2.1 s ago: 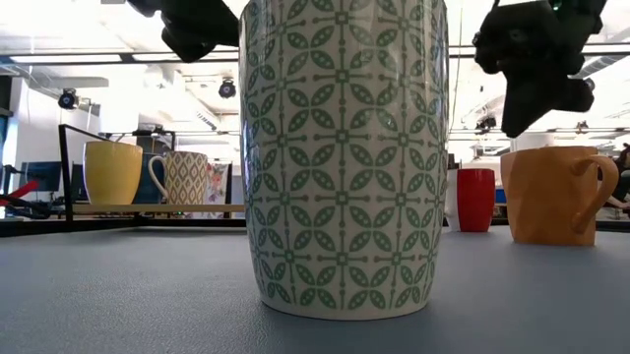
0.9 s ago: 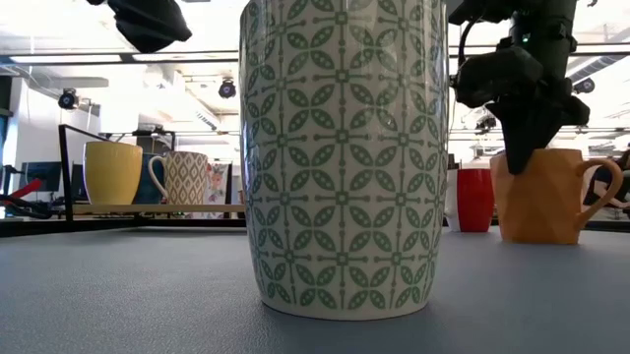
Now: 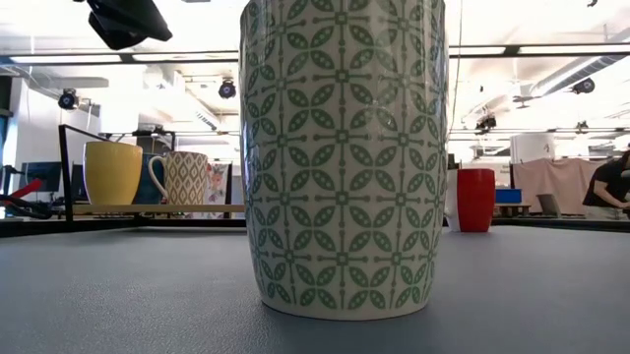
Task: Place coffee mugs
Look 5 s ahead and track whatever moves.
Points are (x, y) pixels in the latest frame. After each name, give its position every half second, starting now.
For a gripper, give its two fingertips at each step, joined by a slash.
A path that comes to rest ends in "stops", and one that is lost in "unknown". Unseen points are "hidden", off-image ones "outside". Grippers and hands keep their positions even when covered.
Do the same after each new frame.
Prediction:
orange faceted mug: hidden hidden hidden hidden (257, 106) hidden hidden (266, 175) stops
robot's left gripper: (168, 35)/(165, 29) (164, 41)/(162, 35) (159, 48)/(157, 43) (157, 51)/(155, 45) (154, 55)/(152, 49) (154, 54)/(152, 49) (151, 57)/(149, 52) stops
robot's right gripper: (348, 33)/(348, 33) (292, 66)/(292, 66) (286, 96)/(286, 96) (276, 83)/(276, 83) (279, 95)/(279, 95) (283, 134)/(283, 134) (280, 149)/(280, 149) (276, 148)/(276, 147) (275, 149)/(275, 148) (274, 147)/(271, 145) (257, 136)/(258, 137)

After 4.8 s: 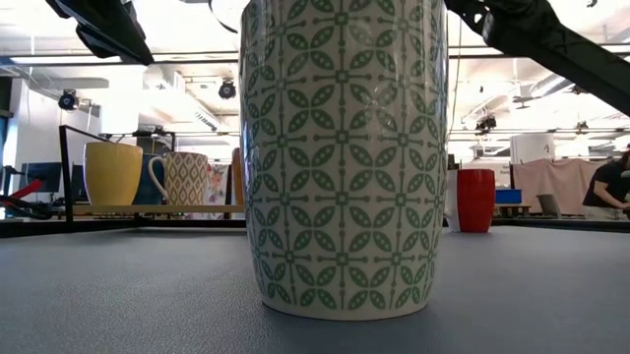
robot's left gripper: (149, 60)/(146, 55) (149, 61)/(146, 56) (147, 63)/(144, 58) (146, 65)/(143, 60) (143, 68)/(140, 64) stops
robot's right gripper: (266, 141)/(266, 141) (247, 134)/(250, 135) (250, 151)/(251, 151) (262, 152)/(262, 152) (280, 155)/(281, 155) (287, 156)/(287, 156) (286, 156)/(288, 155) (279, 141)/(281, 140) (282, 121)/(283, 122) (345, 111)/(346, 114) (400, 122)/(401, 124)

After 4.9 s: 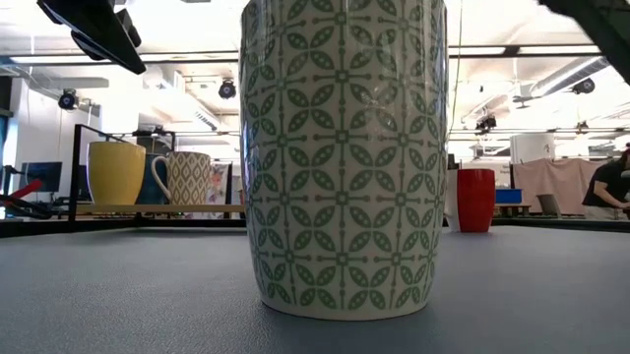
red and white two-tone mug: (468, 201) (468, 201) (465, 198) (462, 195) (460, 192) (446, 192) (432, 192) stops
robot's left gripper: (141, 70)/(138, 66) (143, 68)/(140, 63) (145, 66)/(143, 61) (145, 66)/(142, 61) (145, 66)/(142, 61) (145, 66)/(142, 61) (147, 63)/(145, 58) (192, 27)/(188, 21) (202, 38)/(198, 31) (197, 47)/(192, 40) (190, 54)/(186, 48)
robot's right gripper: (382, 119)/(382, 121) (446, 146)/(447, 146) (460, 173)/(460, 173) (465, 190)/(465, 190) (454, 180)/(454, 180) (434, 177)/(434, 177) (430, 174)/(430, 175) (430, 150)/(431, 156) (378, 139)/(374, 141) (365, 139)/(358, 138) (362, 158)/(356, 156)

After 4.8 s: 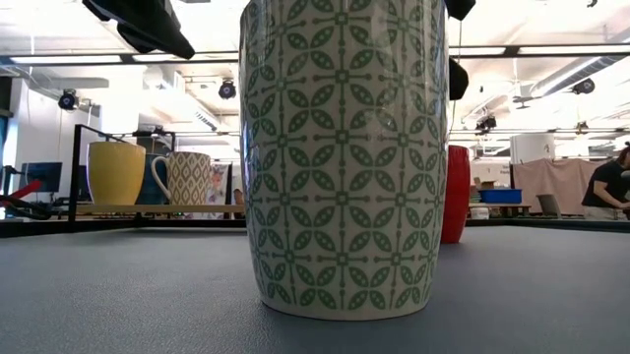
brown dash-patterned mug: hidden hidden hidden hidden hidden (252, 154) (255, 174) (254, 192) (251, 198) stops
robot's left gripper: (191, 54)/(187, 48) (183, 60)/(179, 53) (155, 61)/(150, 54) (147, 42)/(142, 34) (139, 47)/(133, 39) (135, 46)/(130, 38) (125, 43)/(120, 36) (123, 41)/(117, 32) stops
robot's right gripper: (363, 146)/(356, 145) (354, 174)/(351, 173) (324, 143)/(324, 143) (280, 97)/(280, 97) (274, 90)/(274, 90) (271, 95)/(271, 95) (248, 148)/(248, 148) (247, 173)/(247, 173) (267, 138)/(272, 142) (373, 129)/(371, 134) (431, 142)/(427, 146)

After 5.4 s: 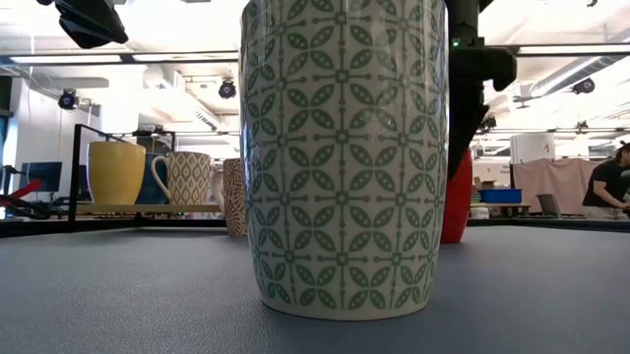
red and white two-tone mug: (435, 194) hidden hidden hidden hidden hidden hidden hidden hidden (324, 197) (324, 197)
green leaf-patterned mug: (344, 152) (344, 152) (344, 152) (344, 152) (344, 152) (344, 152) (348, 147) (343, 137) (300, 141) (257, 160) (253, 173)
robot's left gripper: (125, 39)/(119, 30) (125, 40)/(120, 31) (123, 44)/(118, 35) (123, 46)/(117, 38) (123, 46)/(117, 38) (122, 50)/(118, 42) (121, 55)/(116, 47) stops
robot's right gripper: (445, 182)/(442, 183) (371, 160)/(371, 160) (331, 184)/(331, 184) (318, 151)/(319, 153) (382, 118)/(377, 127) (357, 52)/(357, 82) (356, 102)/(360, 125) (361, 127)/(362, 135) (304, 126)/(304, 126) (274, 138)/(274, 138) (274, 160)/(274, 160)

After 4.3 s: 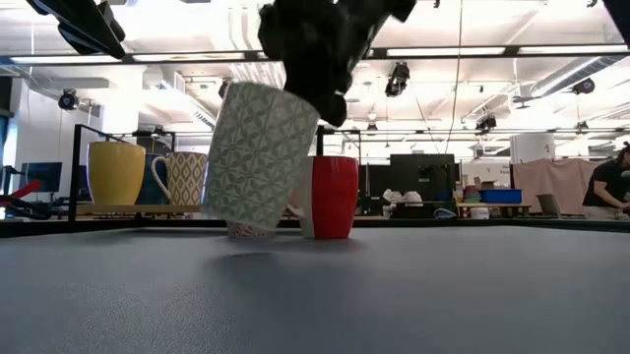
green leaf-patterned mug: (259, 155) (255, 168) (250, 180) (246, 193) stops
red lattice-patterned mug: hidden hidden hidden hidden hidden hidden hidden hidden hidden (587, 175) (467, 169)
robot's left gripper: (121, 55)/(116, 47) (120, 56)/(115, 49) (116, 61)/(111, 54) (116, 61)/(111, 54) (116, 61)/(111, 54) (115, 66)/(110, 60) (110, 89)/(106, 83) (117, 66)/(112, 57) (117, 45)/(111, 34) stops
robot's right gripper: (277, 134)/(277, 134) (276, 143)/(276, 143) (269, 157)/(269, 157) (270, 144)/(273, 148) (351, 102)/(352, 110) (561, 78)/(557, 87) outside outside outside (575, 149)/(575, 149) (464, 132)/(463, 132)

